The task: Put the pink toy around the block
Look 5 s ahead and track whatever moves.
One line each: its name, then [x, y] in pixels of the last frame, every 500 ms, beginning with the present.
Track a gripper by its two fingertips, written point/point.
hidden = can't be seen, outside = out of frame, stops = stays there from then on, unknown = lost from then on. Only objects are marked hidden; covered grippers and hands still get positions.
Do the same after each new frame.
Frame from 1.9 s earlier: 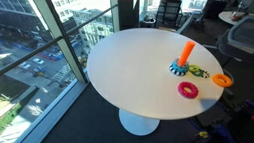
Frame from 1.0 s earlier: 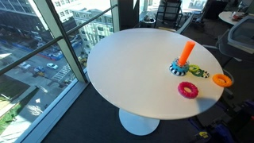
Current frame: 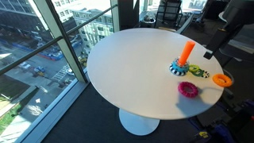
pink ring toy: [188, 90] [188, 90] [188, 90] [188, 90] [188, 90] [188, 90] [188, 90] [189, 89] [191, 81] [193, 64] [196, 45]
gripper: [220, 48]/[207, 57] [213, 57]/[200, 65] [213, 63]/[200, 71] [208, 73]/[196, 81] [202, 82]/[190, 90] [196, 87]/[184, 95] [191, 90]/[182, 97] [186, 92]/[183, 94] [187, 82]/[183, 84] [189, 64]/[184, 66] [193, 46]/[188, 47]

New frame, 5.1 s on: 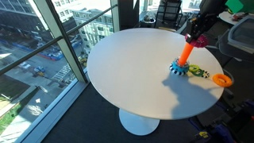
pink ring toy: [197, 41] [198, 39] [199, 37] [195, 40] [192, 42] [192, 43] [191, 43] stops
gripper: [193, 41]/[188, 42] [196, 33]/[191, 34] [195, 37]/[190, 37] [192, 40]/[187, 40] [189, 42]/[184, 42] [189, 43]/[184, 43] [194, 41]/[181, 41] [194, 40]/[180, 41] [191, 40]/[177, 39] [189, 42]/[176, 41] [187, 44]/[175, 43]

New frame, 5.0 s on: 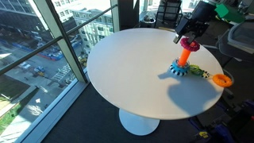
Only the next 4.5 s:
pink ring toy: [190, 44] [191, 44] [191, 44] [191, 44] [191, 44] [188, 49] [184, 60] stops
gripper: [187, 44]/[175, 43] [188, 42]/[175, 41] [190, 37]/[177, 36] [191, 36]/[178, 36] [190, 38]/[177, 38] [188, 41]/[175, 41] [188, 40]/[175, 41] [195, 41]/[182, 42] [218, 43]/[204, 47] [250, 34]/[232, 40]

